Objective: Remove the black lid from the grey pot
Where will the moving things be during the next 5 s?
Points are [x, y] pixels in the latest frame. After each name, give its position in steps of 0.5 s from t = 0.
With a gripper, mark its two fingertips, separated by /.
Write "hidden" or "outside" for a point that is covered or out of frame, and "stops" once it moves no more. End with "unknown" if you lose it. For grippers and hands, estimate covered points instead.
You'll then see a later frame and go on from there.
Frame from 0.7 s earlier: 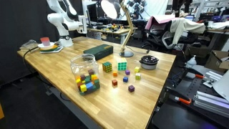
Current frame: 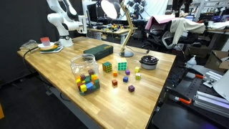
gripper: [186, 12]/[177, 17] [180, 14]/[172, 18] [164, 24]/[158, 26] [163, 24]/[157, 26] [160, 27]/[154, 29] [153, 38]/[146, 38] [152, 38]/[145, 38] [152, 43]/[145, 44] [152, 50]/[144, 50] [152, 51]/[143, 51] [152, 52]/[144, 52]

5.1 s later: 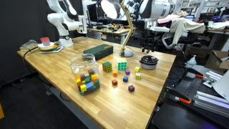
black lid: [149, 59] [149, 59] [148, 60] [148, 60] [147, 57] [147, 54] [150, 54] [153, 57] [155, 60] [156, 65] [154, 72]
gripper: [152, 52]/[144, 52] [153, 55]/[145, 56] [152, 56]/[145, 57] [150, 57]/[146, 57] [149, 56]/[146, 57] [148, 50]/[145, 50] [151, 51]/[148, 52] [156, 55]/[153, 55] [157, 57]/[153, 57] [157, 62]/[154, 62] [156, 70]/[152, 70]

